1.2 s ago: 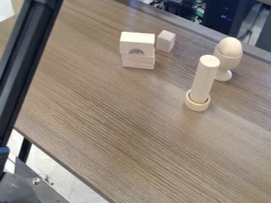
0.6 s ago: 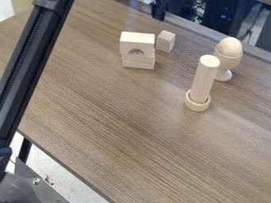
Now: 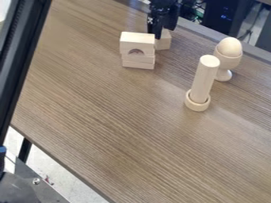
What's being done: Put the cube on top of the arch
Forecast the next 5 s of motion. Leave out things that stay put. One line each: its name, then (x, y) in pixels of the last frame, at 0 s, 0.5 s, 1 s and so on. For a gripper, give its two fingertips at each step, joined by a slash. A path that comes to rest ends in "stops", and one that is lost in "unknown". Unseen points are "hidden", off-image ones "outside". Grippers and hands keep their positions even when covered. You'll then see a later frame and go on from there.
small wooden cube: (163, 39) (163, 38) (164, 34) (163, 15) (157, 1) (149, 3) (141, 7) (140, 12) (139, 18) (141, 20) (140, 22)
black robot gripper: (155, 38)/(172, 28) (156, 44)/(171, 34) (158, 40)/(171, 30) (156, 20)/(169, 12) (150, 5)/(162, 0) (143, 8)/(153, 0) (137, 14)/(144, 1) (137, 19)/(142, 6) (138, 26)/(141, 12) (140, 28)/(143, 14) (139, 30)/(142, 16)

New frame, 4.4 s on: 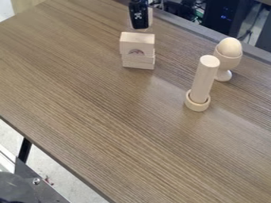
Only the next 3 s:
small wooden cube: (141, 19) (140, 21) (139, 23) (140, 27) (141, 30) stops
black robot gripper: (141, 28)/(143, 14) (140, 30)/(142, 15) (138, 32)/(141, 17) (138, 34)/(141, 16) (139, 33)/(142, 12) (140, 28)/(143, 8) outside

